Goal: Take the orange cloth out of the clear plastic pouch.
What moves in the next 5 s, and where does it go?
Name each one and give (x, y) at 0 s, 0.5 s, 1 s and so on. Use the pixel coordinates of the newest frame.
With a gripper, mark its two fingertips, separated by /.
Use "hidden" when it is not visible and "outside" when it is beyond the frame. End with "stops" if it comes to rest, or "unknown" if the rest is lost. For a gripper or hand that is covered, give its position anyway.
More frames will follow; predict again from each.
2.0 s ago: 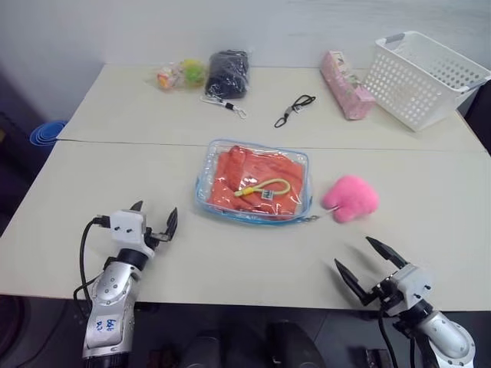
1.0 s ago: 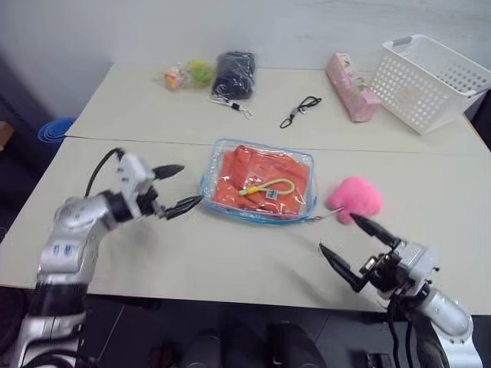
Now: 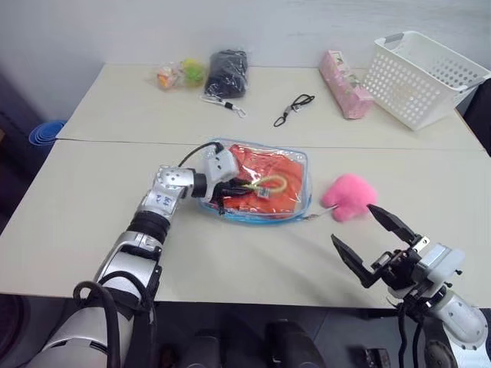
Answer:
yellow cord loop keychain: (261, 186) (109, 153) (88, 202) (83, 205) (89, 202) (91, 202) (91, 202) (87, 205) (89, 204) stops
clear plastic pouch with blue trim: (253, 182) (252, 181) (258, 181) (252, 181) (261, 178) (295, 216) (297, 209) stops
orange cloth: (255, 181) (255, 180) (260, 180) (255, 180) (262, 177) (294, 214) (296, 205) stops
pink plush heart keychain: (350, 196) (350, 196) (356, 199) (350, 196) (354, 198) (379, 219) (381, 218) (380, 215) (387, 212) (371, 221) (314, 264)
left gripper: (252, 183)/(254, 189) (104, 166)/(110, 168) (71, 166)/(104, 179) (212, 177)/(214, 211) (221, 196)/(221, 202) (252, 237)/(252, 241) (261, 237)/(262, 241) (251, 219)/(253, 250) (253, 226)/(249, 268) (254, 233)/(251, 274) (253, 237)/(250, 277)
right gripper: (367, 204)/(331, 234) (302, 206)/(280, 252) (312, 211)/(293, 251) (331, 225)/(311, 264) (361, 235)/(334, 272) (376, 252)/(348, 288) (388, 241)/(357, 274) (426, 204)/(394, 214) (395, 199)/(381, 208) (379, 206)/(369, 225) (311, 237)/(311, 281)

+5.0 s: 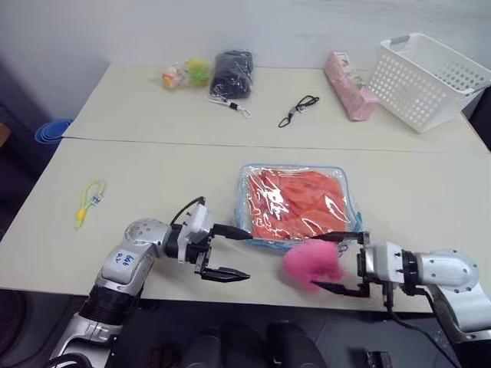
yellow cord loop keychain: (91, 202) (89, 204) (85, 205) (83, 207) (81, 208) hidden hidden hidden (94, 200) stops
clear plastic pouch with blue trim: (297, 208) (297, 208) (288, 203) (285, 202) (292, 197) (292, 196) (295, 197) (298, 197) (302, 197) stops
orange cloth: (297, 205) (296, 204) (288, 199) (285, 197) (292, 195) (293, 194) (295, 195) (298, 196) (302, 195) stops
pink plush heart keychain: (314, 264) (315, 262) (305, 260) (308, 261) (217, 240) (174, 209) (196, 214) (205, 213) (213, 212) (213, 212) (216, 209)
left gripper: (253, 237)/(250, 277) (245, 240)/(242, 280) (272, 228)/(270, 269) (302, 238)/(306, 264) (213, 227)/(213, 236) (169, 199)/(170, 206) (196, 191)/(195, 225) (234, 199)/(230, 223) (265, 209)/(260, 219) (270, 201)/(272, 206) (269, 215)/(269, 224)
right gripper: (311, 237)/(311, 281) (367, 205)/(364, 246) (340, 218)/(346, 228) (336, 218)/(340, 222) (342, 220)/(346, 225) (343, 223)/(347, 228) (368, 226)/(357, 262) (358, 240)/(343, 278) (350, 249)/(330, 288) (308, 231)/(289, 267) (302, 225)/(285, 258)

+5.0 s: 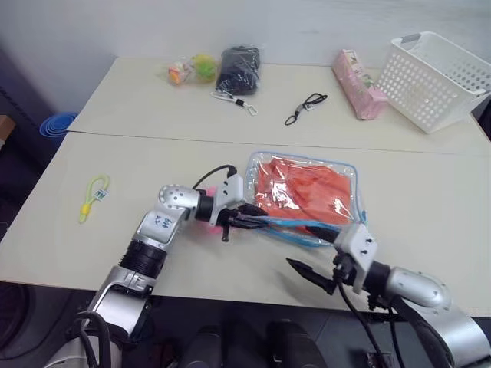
orange cloth: (302, 195) (298, 195) (299, 195) (296, 193) (301, 198) (306, 203) (310, 203) (309, 197) (307, 194) (304, 191) (302, 190)
left gripper: (269, 215)/(269, 224) (272, 218)/(272, 222) (275, 209)/(276, 215) (275, 208)/(277, 213) (276, 205)/(277, 210) (277, 202)/(278, 207) (280, 200)/(280, 205) (282, 201)/(282, 206) (282, 201)/(283, 206) (284, 202)/(285, 206) (286, 203)/(287, 208)
right gripper: (302, 225)/(285, 258) (327, 245)/(308, 281) (296, 212)/(275, 242) (292, 202)/(272, 228) (288, 207)/(271, 234) (284, 212)/(270, 240) (279, 224)/(268, 249) (293, 212)/(279, 233) (300, 202)/(284, 221) (295, 197)/(283, 216) (292, 194)/(286, 202)

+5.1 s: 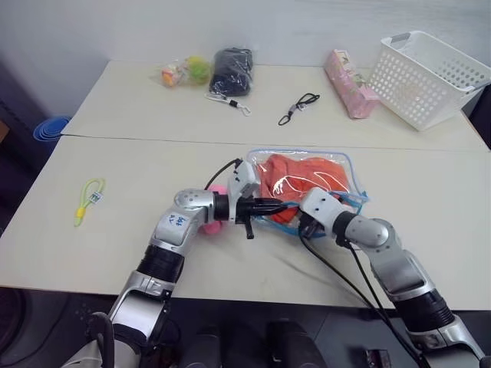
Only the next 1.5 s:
clear plastic pouch with blue trim: (305, 193) (306, 182) (289, 180) (277, 179)
orange cloth: (302, 189) (315, 240) (386, 211) (440, 182)
pink plush heart keychain: (215, 209) (211, 205) (204, 207) (199, 209)
left gripper: (287, 203)/(288, 208) (278, 180)/(280, 183) (268, 192)/(269, 195) (261, 200)/(262, 204)
right gripper: (292, 193)/(287, 199) (316, 241)/(312, 251) (400, 212)/(397, 221) (456, 184)/(454, 192)

